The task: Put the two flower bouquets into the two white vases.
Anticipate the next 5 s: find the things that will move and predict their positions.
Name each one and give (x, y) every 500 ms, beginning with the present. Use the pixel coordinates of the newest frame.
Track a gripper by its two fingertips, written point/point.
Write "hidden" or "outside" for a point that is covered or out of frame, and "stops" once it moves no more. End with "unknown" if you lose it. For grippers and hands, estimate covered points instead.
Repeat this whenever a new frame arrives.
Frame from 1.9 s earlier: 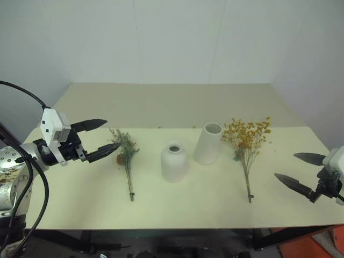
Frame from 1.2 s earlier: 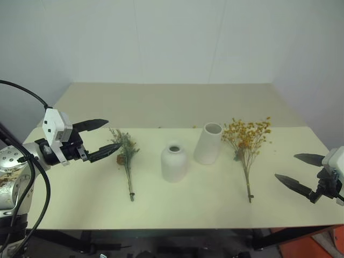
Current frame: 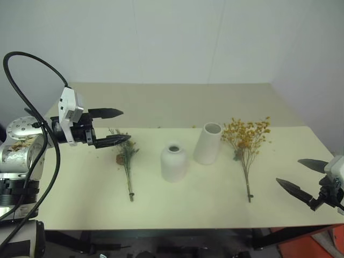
yellow flower bouquet: (246, 149) (246, 149) (246, 149) (246, 148) (245, 147) (253, 107) (262, 66) (262, 39) (246, 54) (229, 69) (216, 84)
left gripper: (124, 113)/(131, 137) (133, 108)/(138, 132) (154, 112)/(149, 142) (161, 118)/(155, 148) (166, 120)/(157, 151) (161, 120)/(155, 150) (156, 120)/(153, 150) (151, 119)/(152, 149) (150, 118)/(151, 148) (149, 117)/(150, 148) (145, 116)/(147, 146)
right gripper: (298, 161)/(276, 178) (298, 150)/(274, 166) (254, 152)/(236, 159) (249, 158)/(238, 160) (245, 162)/(239, 163) (243, 126)/(238, 126) (241, 91)/(237, 90) (230, 68)/(227, 67) (224, 81)/(218, 81) (219, 94)/(209, 95) (220, 106)/(204, 110)

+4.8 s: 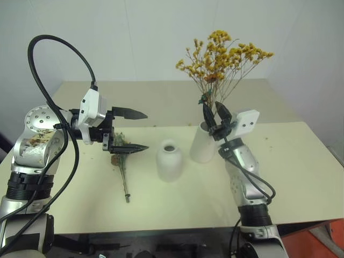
yellow flower bouquet: (219, 78) (215, 91) (213, 101) (211, 105) (214, 106) stops
green bouquet with pinecone: (122, 159) (122, 159) (122, 159) (123, 158) (126, 157) (128, 156) (133, 154) (123, 119) (128, 38) (156, 46) (170, 59)
left gripper: (148, 117)/(149, 147) (136, 114)/(142, 142) (121, 111)/(133, 136) (109, 124)/(127, 138) (115, 146)/(133, 154) (120, 169)/(138, 170) (129, 166)/(134, 166) (120, 135)/(123, 135) (135, 55)/(138, 58) (166, 70)/(167, 72) (179, 92)/(181, 95)
right gripper: (216, 102)/(204, 103) (227, 114)/(210, 123) (239, 129)/(220, 144) (236, 144)/(223, 169) (225, 154)/(219, 181) (214, 164)/(216, 194) (218, 163)/(219, 194) (219, 161)/(218, 191) (219, 150)/(211, 178) (220, 147)/(208, 173) (223, 152)/(209, 176)

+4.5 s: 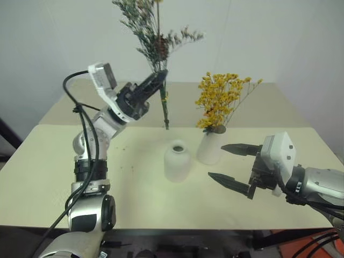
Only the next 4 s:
green bouquet with pinecone: (156, 46) (170, 59) (174, 74) (179, 88) (173, 104) (163, 119) (161, 128) (167, 128) (170, 128)
left gripper: (166, 70)/(167, 72) (179, 92)/(181, 95) (182, 107)/(185, 109) (186, 121)/(188, 123) (184, 125)/(187, 134) (180, 126)/(185, 143) (172, 129)/(176, 151) (143, 135)/(147, 158) (117, 138)/(121, 162)
right gripper: (220, 147)/(208, 173) (223, 152)/(209, 176) (224, 152)/(210, 177) (225, 153)/(211, 177) (224, 153)/(211, 176) (223, 153)/(210, 175) (223, 154)/(209, 176) (228, 157)/(214, 179) (240, 160)/(225, 182)

